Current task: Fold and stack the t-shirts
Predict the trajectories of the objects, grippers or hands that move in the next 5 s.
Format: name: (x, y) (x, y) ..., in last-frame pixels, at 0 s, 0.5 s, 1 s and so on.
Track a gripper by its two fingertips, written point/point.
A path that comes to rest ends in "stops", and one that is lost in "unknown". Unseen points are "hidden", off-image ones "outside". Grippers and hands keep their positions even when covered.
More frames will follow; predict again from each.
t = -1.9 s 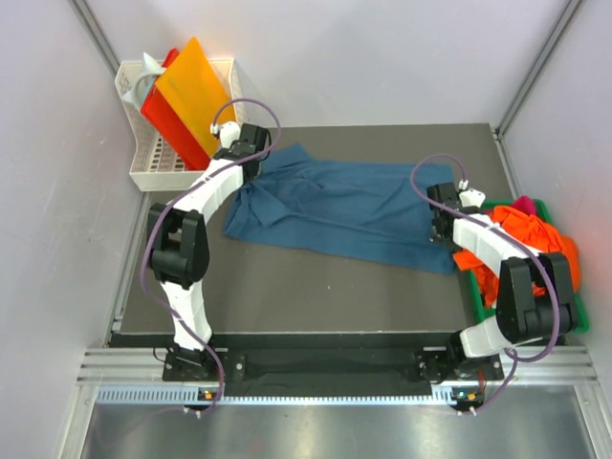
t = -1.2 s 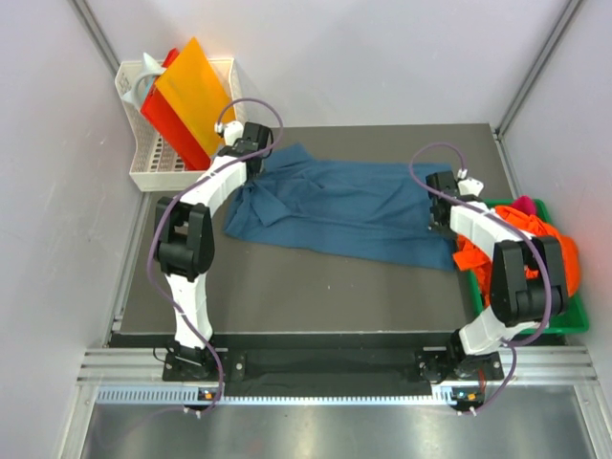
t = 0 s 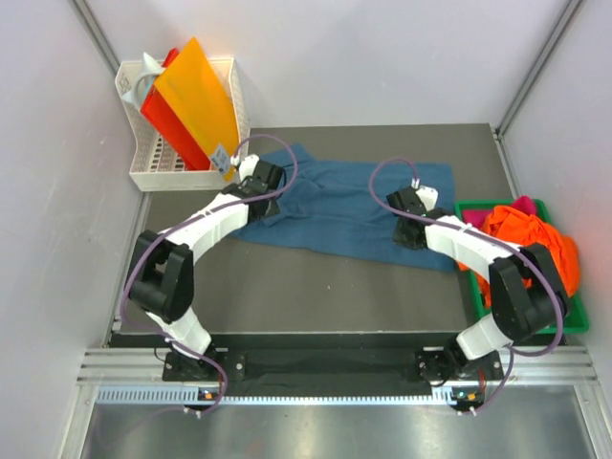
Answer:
blue t-shirt: (341, 207) (341, 207) (341, 207) (339, 212) (336, 220) (330, 231) (324, 243) stops
robot's left gripper: (259, 213)/(269, 210) (257, 231)/(269, 228) (261, 233)/(265, 231) (254, 251)/(256, 249) (249, 265)/(251, 263) (240, 293)/(242, 292) (233, 306)/(236, 304) (235, 263)/(245, 258) (242, 256)/(250, 253) (240, 273)/(248, 269) (233, 274)/(243, 268)
robot's right gripper: (403, 241)/(406, 242) (400, 247)/(403, 248) (398, 244)/(401, 245) (397, 245)/(400, 246) (394, 250)/(397, 251) (388, 268)/(392, 269) (386, 292)/(390, 293) (367, 251)/(382, 253) (364, 245)/(377, 245) (372, 265)/(382, 265) (369, 264)/(380, 264)

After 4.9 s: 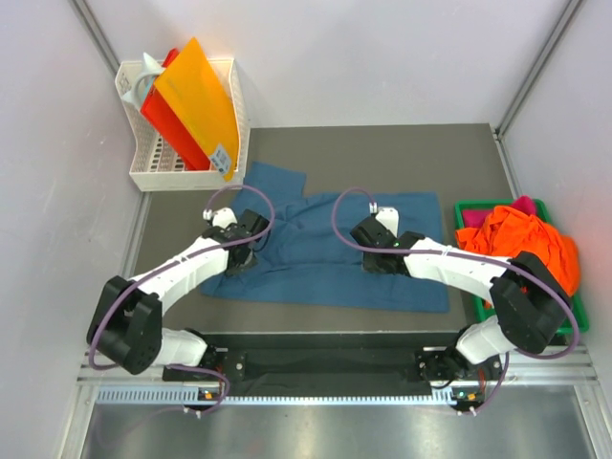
robot's left gripper: (233, 270)/(244, 264) (238, 277)/(244, 274) (243, 271)/(243, 271) (252, 250)/(252, 250) (271, 231)/(271, 231) (275, 231)/(276, 231) (258, 210)/(282, 202) (229, 243)/(232, 240) (224, 252)/(228, 249) (224, 252)/(229, 248) (255, 193)/(262, 189)
robot's right gripper: (369, 264)/(380, 264) (370, 264)/(381, 263) (370, 264)/(381, 263) (371, 264)/(381, 263) (371, 264)/(380, 264) (372, 266)/(382, 266) (371, 266)/(381, 266) (371, 265)/(381, 265) (372, 265)/(382, 265) (372, 263)/(383, 263) (377, 214)/(388, 215)

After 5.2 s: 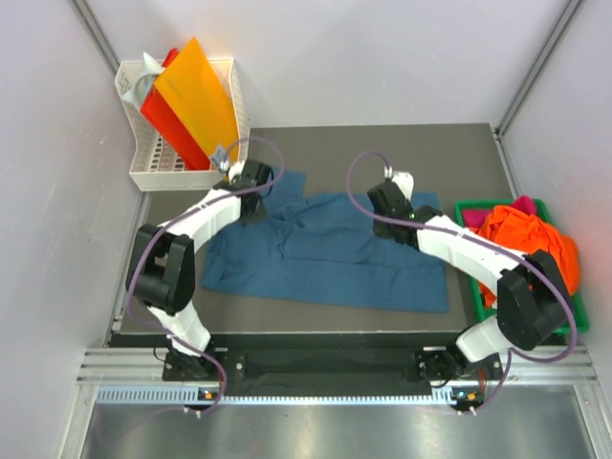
robot's left gripper: (251, 221)/(258, 218) (242, 254)/(248, 251) (242, 257)/(247, 254) (237, 263)/(244, 259) (233, 263)/(242, 257) (221, 293)/(230, 286) (228, 295)/(231, 293) (232, 293)/(232, 293) (228, 295)/(239, 290) (230, 281)/(245, 273) (211, 288)/(224, 279)
robot's right gripper: (379, 228)/(390, 229) (383, 256)/(393, 258) (386, 261)/(395, 263) (386, 264)/(396, 266) (380, 254)/(391, 256) (369, 281)/(380, 282) (371, 280)/(382, 281) (373, 281)/(385, 282) (373, 286)/(390, 288) (367, 285)/(383, 286) (366, 285)/(382, 286)

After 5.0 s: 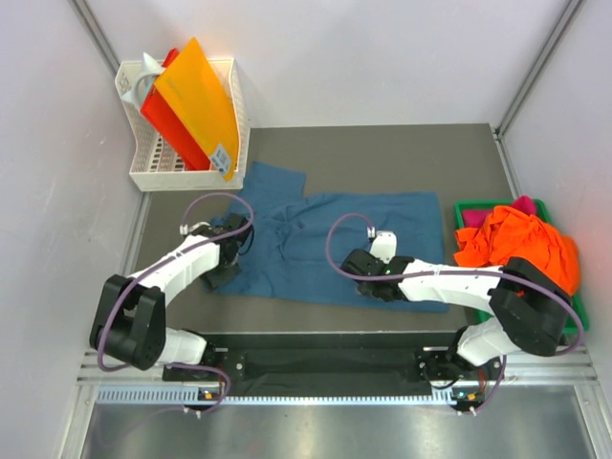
robot's left gripper: (212, 288)/(225, 279) (215, 289)/(215, 289) (216, 290)/(216, 290) (224, 299)/(224, 299) (227, 308)/(227, 308) (229, 277)/(234, 274) (233, 265)/(237, 262) (243, 295)/(244, 295) (239, 307)/(240, 307) stops
robot's right gripper: (365, 285)/(381, 286) (369, 288)/(385, 288) (374, 288)/(384, 289) (373, 288)/(385, 290) (380, 301)/(394, 303) (367, 264)/(384, 266) (366, 233)/(382, 235) (370, 269)/(383, 270) (369, 283)/(383, 285) (373, 280)/(386, 284) (386, 271)/(398, 278)

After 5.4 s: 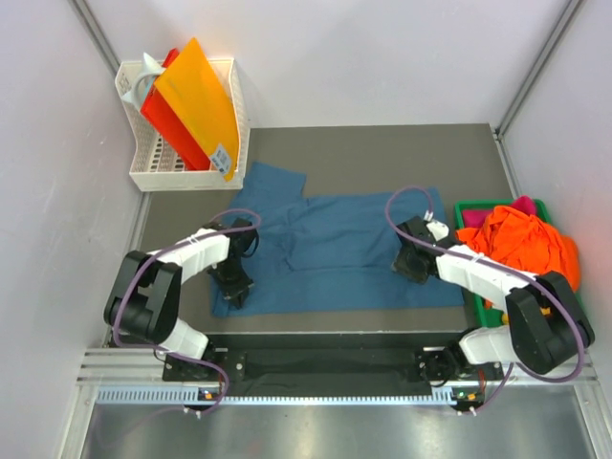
robot's left gripper: (238, 307)/(239, 307) (233, 287)/(234, 286) (250, 220)/(260, 217) (259, 188)/(278, 184) (265, 169)/(278, 165) (254, 162)/(268, 156) (252, 162)/(261, 158) (252, 166)/(265, 159) (253, 166)/(266, 160) (257, 156)/(268, 152) (252, 166)/(266, 161)
robot's right gripper: (399, 270)/(411, 276) (391, 237)/(407, 242) (387, 230)/(403, 232) (388, 230)/(404, 231) (385, 232)/(401, 232) (381, 239)/(397, 239) (379, 239)/(395, 240) (378, 239)/(394, 240) (376, 240)/(392, 241) stops

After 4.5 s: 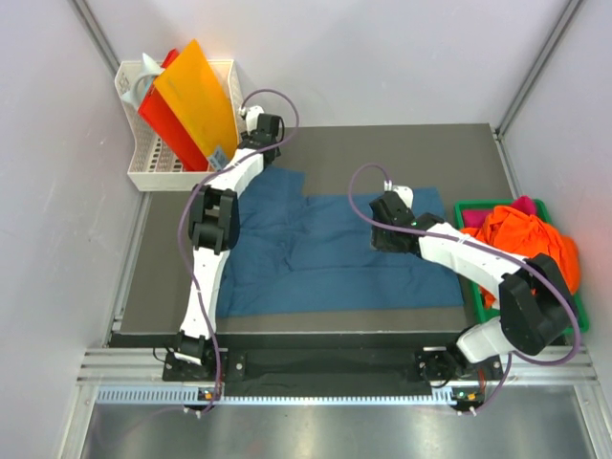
robot's left gripper: (257, 156)/(268, 152) (252, 166)/(266, 161) (253, 171)/(263, 166) (248, 175)/(260, 169) (250, 167)/(264, 160) (250, 168)/(263, 161) (255, 165)/(255, 165) (254, 166)/(254, 166) (253, 171)/(253, 171) stops
robot's right gripper: (377, 244)/(392, 245) (375, 244)/(390, 245) (374, 245)/(390, 246) (375, 246)/(390, 247) (375, 246)/(390, 247) (374, 246)/(390, 248) (374, 245)/(389, 247) (425, 206)/(438, 213) (417, 182)/(430, 188) (423, 183)/(435, 189) (425, 183)/(437, 189)

